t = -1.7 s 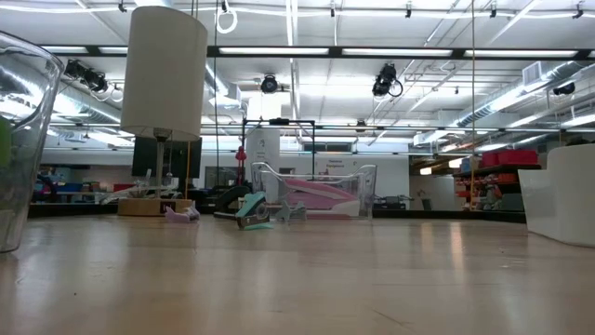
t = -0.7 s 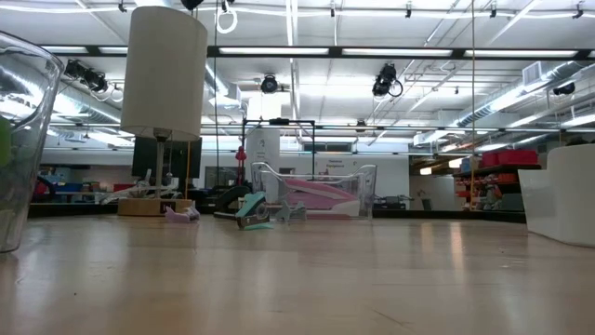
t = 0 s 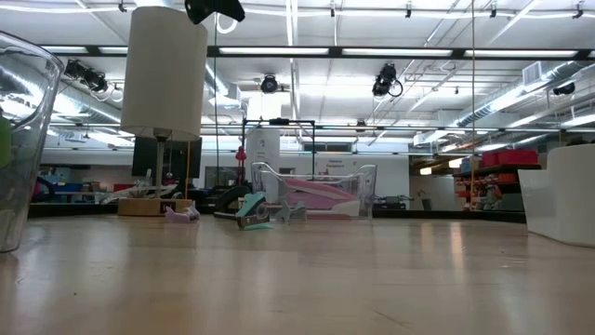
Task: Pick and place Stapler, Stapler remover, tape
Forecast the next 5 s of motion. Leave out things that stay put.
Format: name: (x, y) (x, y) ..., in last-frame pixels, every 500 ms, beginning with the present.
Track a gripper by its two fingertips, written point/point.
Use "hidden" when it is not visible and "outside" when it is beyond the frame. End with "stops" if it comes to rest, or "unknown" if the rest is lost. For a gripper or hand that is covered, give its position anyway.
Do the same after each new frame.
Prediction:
robot's left gripper: (244, 17)/(244, 17) (251, 23)/(251, 22) (252, 29)/(253, 28) (259, 50)/(263, 42) (256, 101)/(280, 70) (244, 127)/(276, 102) (226, 184)/(266, 176) (229, 211)/(267, 212) (229, 220)/(267, 223) (240, 225)/(261, 226) (250, 227)/(255, 227)
robot's right gripper: outside outside (369, 12)/(369, 12) (398, 6)/(398, 6) (404, 15)/(404, 15) stops

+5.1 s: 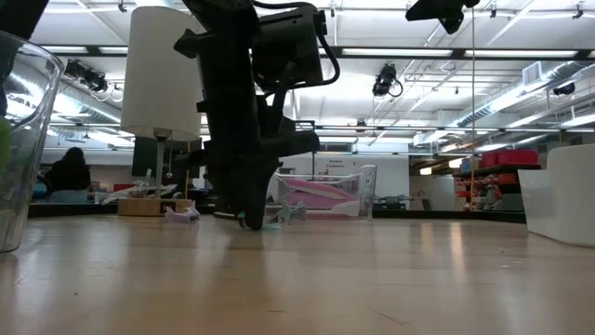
small teal stapler: (260, 212) (291, 147) (353, 39) hidden hidden hidden hidden hidden hidden hidden hidden
robot's left gripper: (250, 227)/(255, 227) (293, 159)/(296, 158) (348, 53)/(351, 51) (363, 9)/(365, 5) (367, 5)/(369, 1) (369, 1)/outside (369, 1)/outside outside stops
robot's right gripper: (406, 18)/(406, 18) (405, 16)/(405, 16) (402, 7)/(402, 9) outside outside/(389, 5) outside/(372, 5) outside outside outside outside outside

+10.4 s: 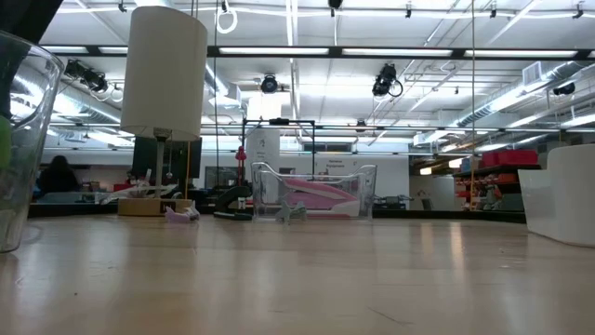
small teal stapler: hidden hidden (476, 13) (508, 34) (548, 60) (579, 114) hidden hidden hidden hidden hidden
robot's left gripper: outside outside outside outside outside outside outside outside outside (305, 8)/outside (262, 72)/(259, 55)
robot's right gripper: outside outside outside/(456, 3) (526, 30)/(516, 47) (550, 51)/(538, 66) outside/(588, 113) outside/(590, 171) outside/(586, 175) (543, 119)/(522, 143) (447, 1)/(440, 34) outside/(435, 22)

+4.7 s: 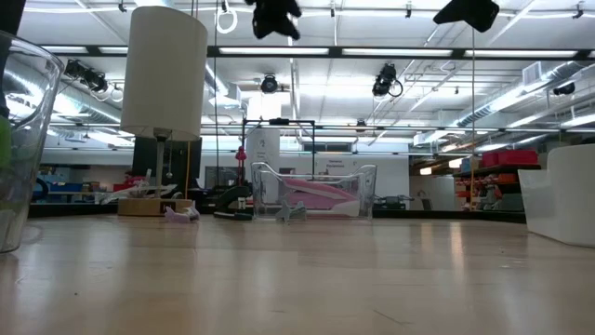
robot's left gripper: (296, 37)/(297, 17) (240, 91)/(234, 77) (221, 105)/(211, 94) (211, 49)/(197, 38) (185, 79)/(169, 75) (179, 142)/(158, 146) (210, 151)/(186, 158) (212, 183)/(172, 193) (206, 201)/(161, 208) (197, 215)/(158, 221) (185, 216)/(169, 219)
robot's right gripper: outside/(434, 22) outside/(435, 22) outside/(435, 22) outside/(433, 23) outside/(431, 25) (429, 1)/(427, 32) (423, 12)/(423, 41) stops

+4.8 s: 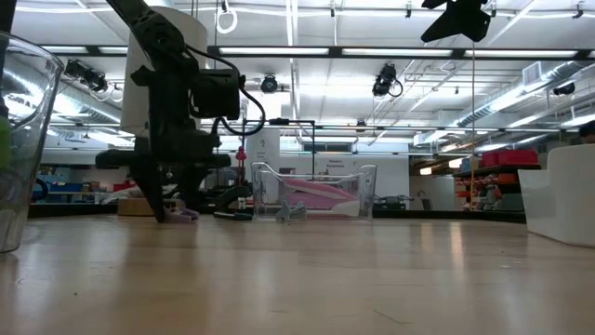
lilac staple remover: (181, 215) (182, 213) (237, 147) (305, 66) (331, 14) hidden hidden hidden hidden hidden hidden
robot's left gripper: (188, 217)/(164, 220) (183, 216)/(171, 218) (241, 166)/(234, 168) (304, 72)/(302, 73) (329, 24)/(327, 23) outside outside outside outside outside outside
robot's right gripper: (422, 12)/(422, 41) (422, 12)/(422, 41) outside/(402, 16) outside outside outside outside outside outside stops

